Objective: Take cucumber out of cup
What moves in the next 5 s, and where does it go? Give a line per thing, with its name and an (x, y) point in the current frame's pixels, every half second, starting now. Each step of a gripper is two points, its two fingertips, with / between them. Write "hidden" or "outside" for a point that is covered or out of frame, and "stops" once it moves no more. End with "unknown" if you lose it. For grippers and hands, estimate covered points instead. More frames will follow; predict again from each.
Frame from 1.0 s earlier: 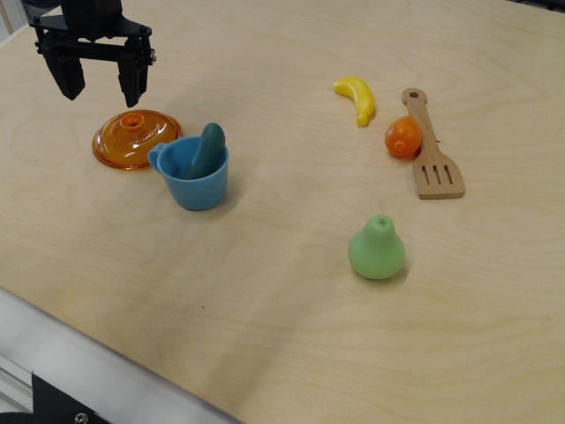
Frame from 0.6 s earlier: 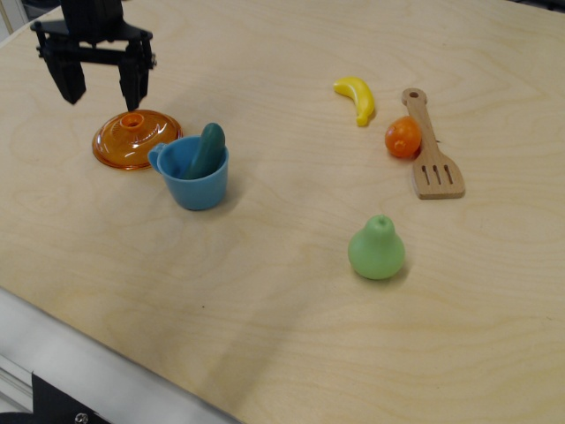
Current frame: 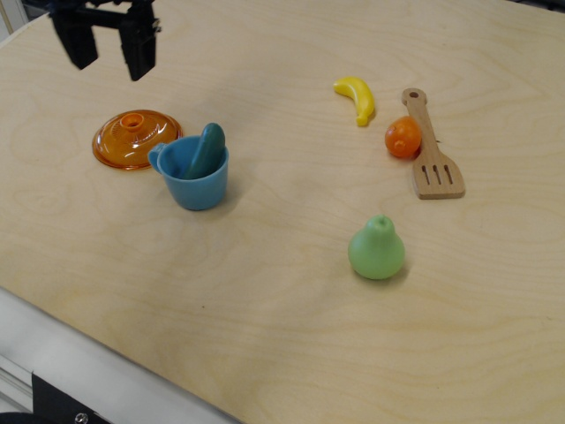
green toy cucumber: (205, 157) (205, 157) (205, 157) (205, 157) (204, 157) (197, 131) (190, 105) (216, 98) (243, 90) (243, 103) (249, 107)
black robot gripper: (84, 67)/(138, 79) (163, 91)/(209, 116) (182, 111)/(227, 137) (188, 127)/(231, 153) (197, 141)/(221, 155) (188, 112)/(213, 124) (178, 82)/(205, 92) (206, 76)/(232, 83) (233, 71)/(259, 74) (239, 91)/(267, 98) (235, 85)/(276, 94)

